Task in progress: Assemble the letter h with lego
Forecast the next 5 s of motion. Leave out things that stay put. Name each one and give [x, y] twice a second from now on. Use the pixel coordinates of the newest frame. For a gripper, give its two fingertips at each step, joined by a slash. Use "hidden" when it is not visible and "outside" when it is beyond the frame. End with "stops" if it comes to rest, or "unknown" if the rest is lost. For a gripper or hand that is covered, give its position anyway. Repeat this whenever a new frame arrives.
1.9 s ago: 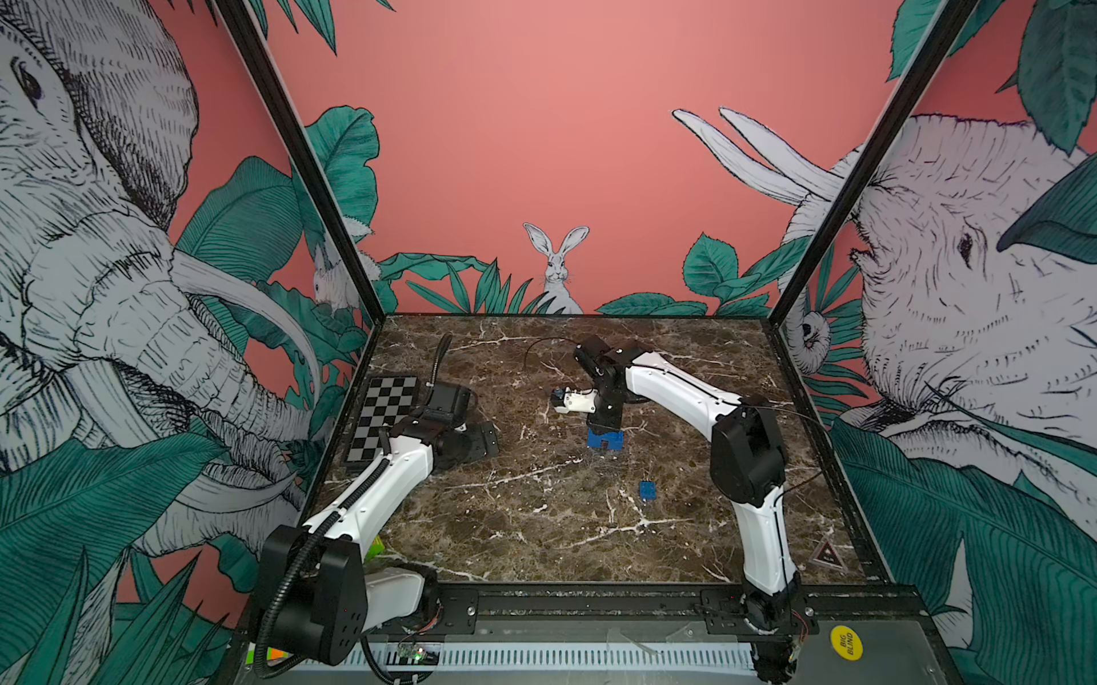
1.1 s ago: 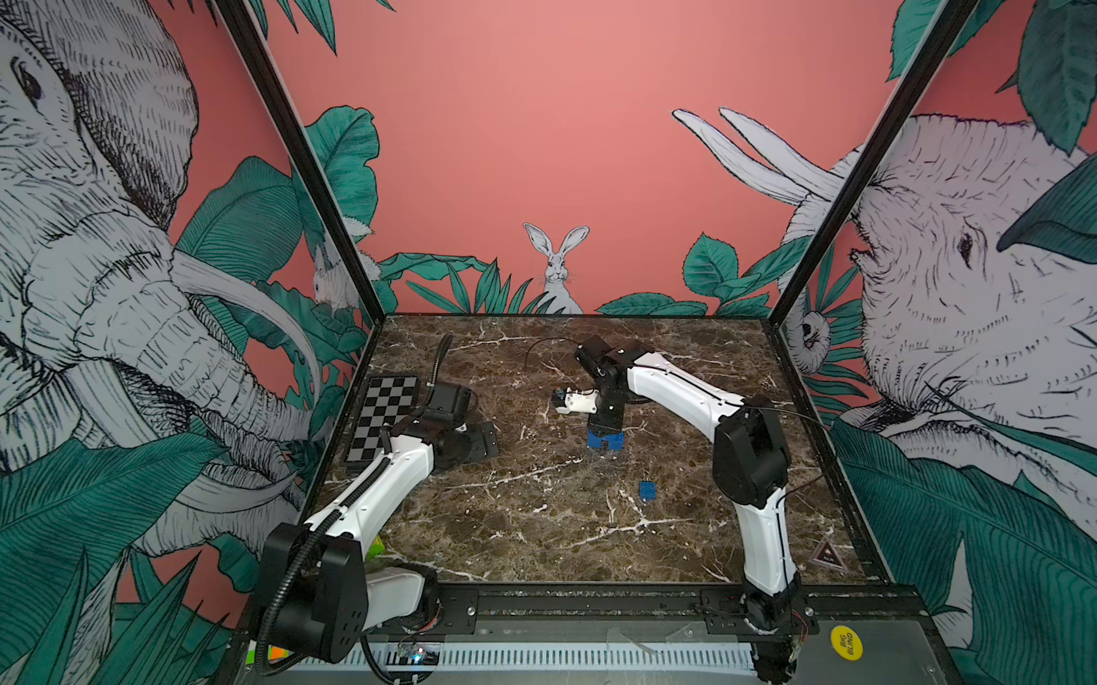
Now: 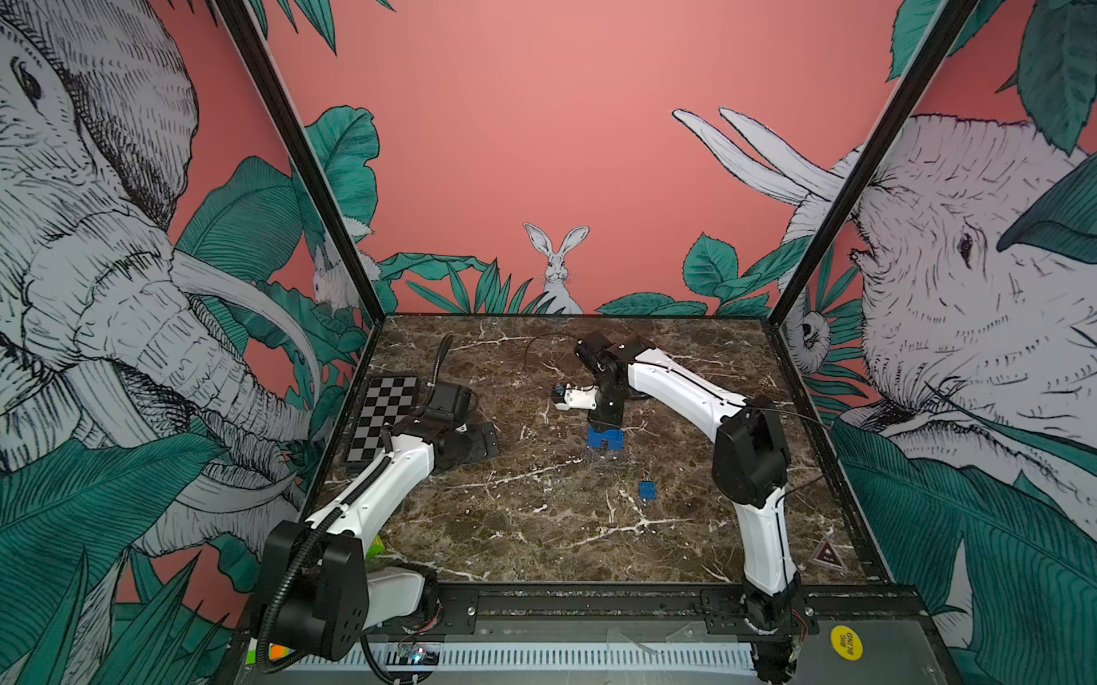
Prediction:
right gripper: [596, 428]/[612, 430] [595, 428]/[612, 430] [595, 429]/[612, 431] [595, 430]/[612, 432] [595, 434]/[612, 435] [593, 430]/[615, 435] [604, 438]/[630, 449] [630, 466]/[646, 486] [633, 481]/[645, 506] stops

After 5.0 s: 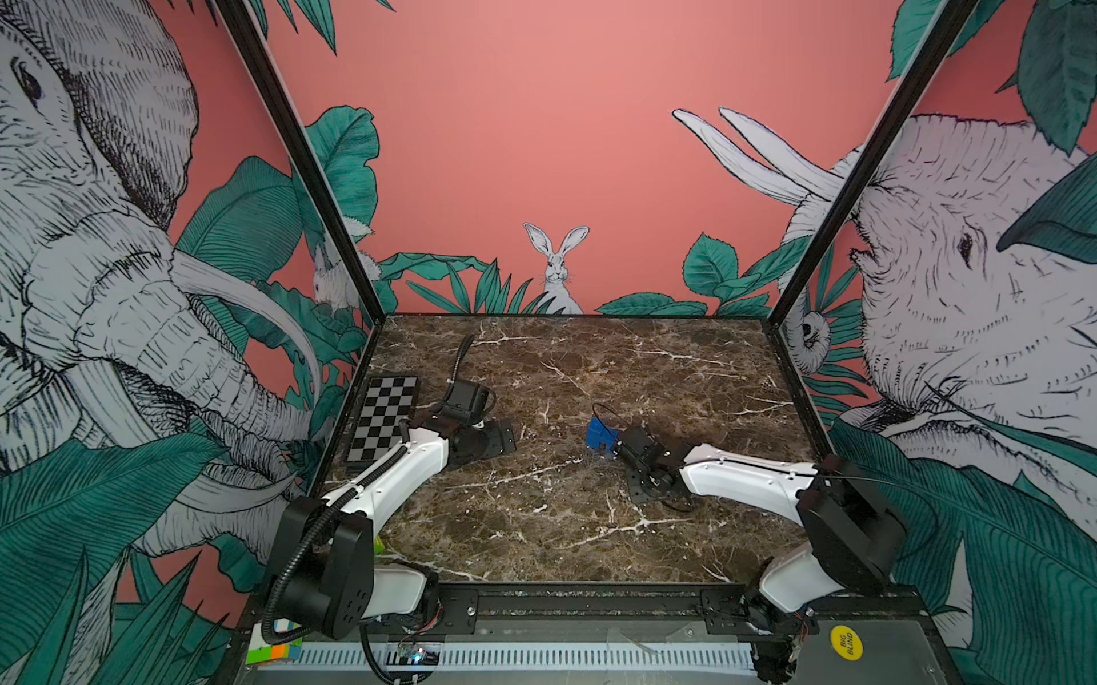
left gripper: [509, 423]/[514, 449] [509, 423]/[514, 449] [509, 423]/[514, 449] [508, 418]/[512, 444] [497, 406]/[499, 433] stops
right gripper: [633, 485]/[641, 500] [633, 485]/[641, 500] [634, 485]/[642, 500] [628, 454]/[638, 467] [597, 430]/[610, 439] [586, 424]/[600, 432] stops

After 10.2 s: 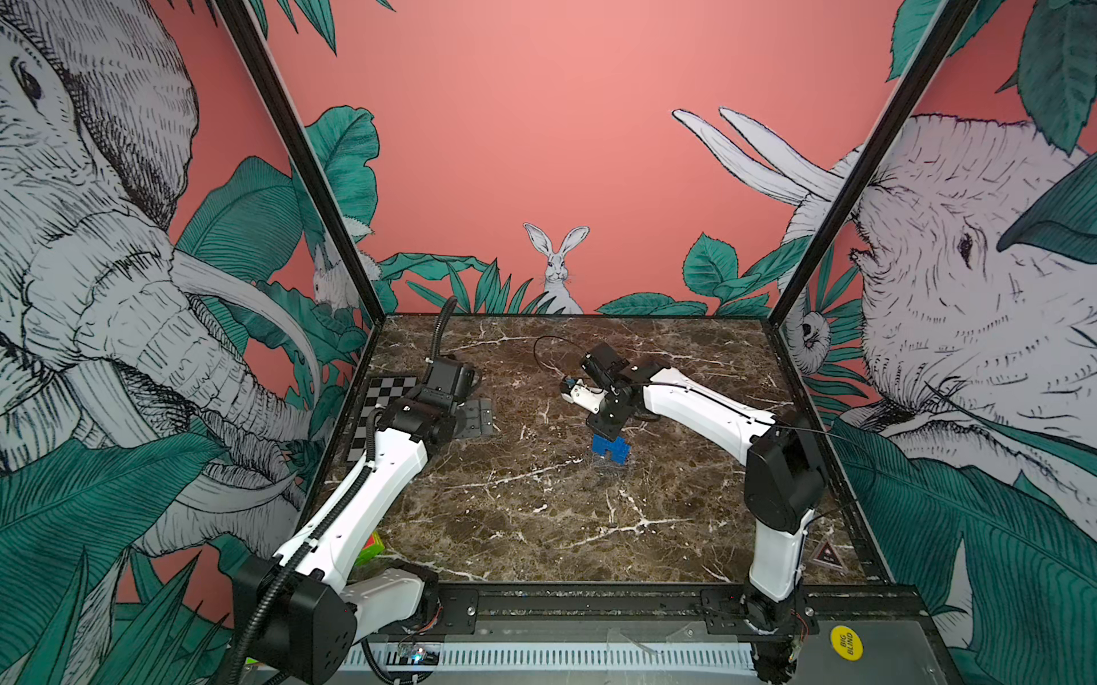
left gripper: [490, 402]/[492, 432] [490, 402]/[492, 432] [490, 402]/[492, 432] [490, 402]/[492, 432] [490, 402]/[492, 432] [490, 402]/[492, 432] [490, 402]/[492, 432] [490, 402]/[492, 432] [491, 403]/[492, 432] [498, 408]/[497, 437] [526, 431]/[519, 461]

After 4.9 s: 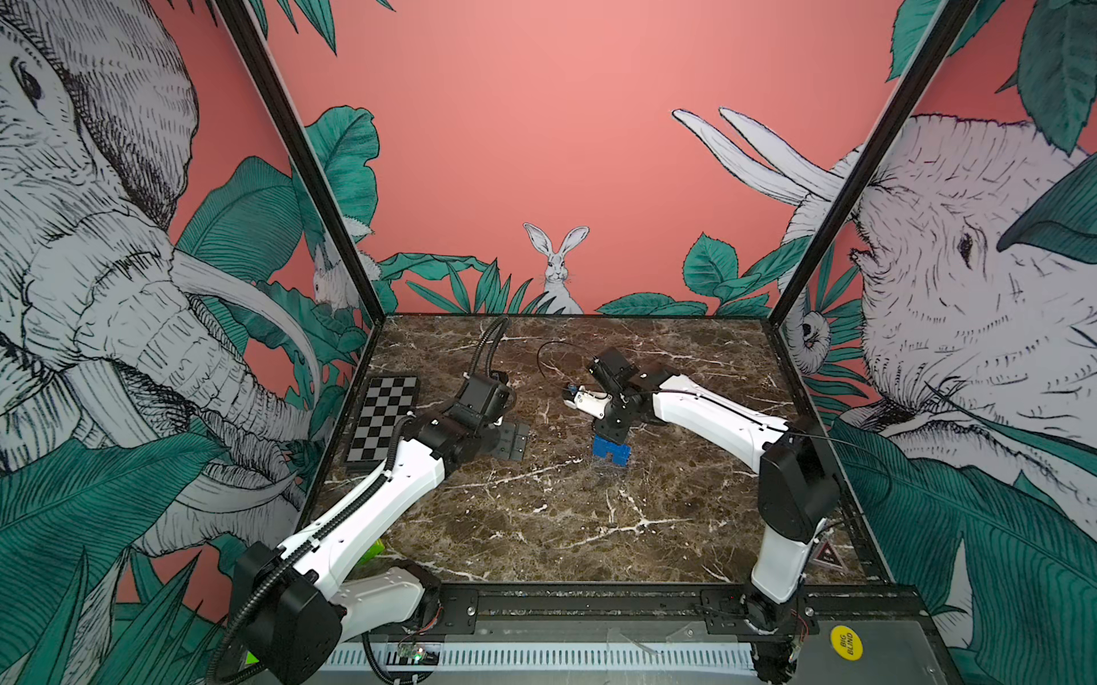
left gripper: [526, 430]/[519, 459] [528, 442]/[519, 473] stops

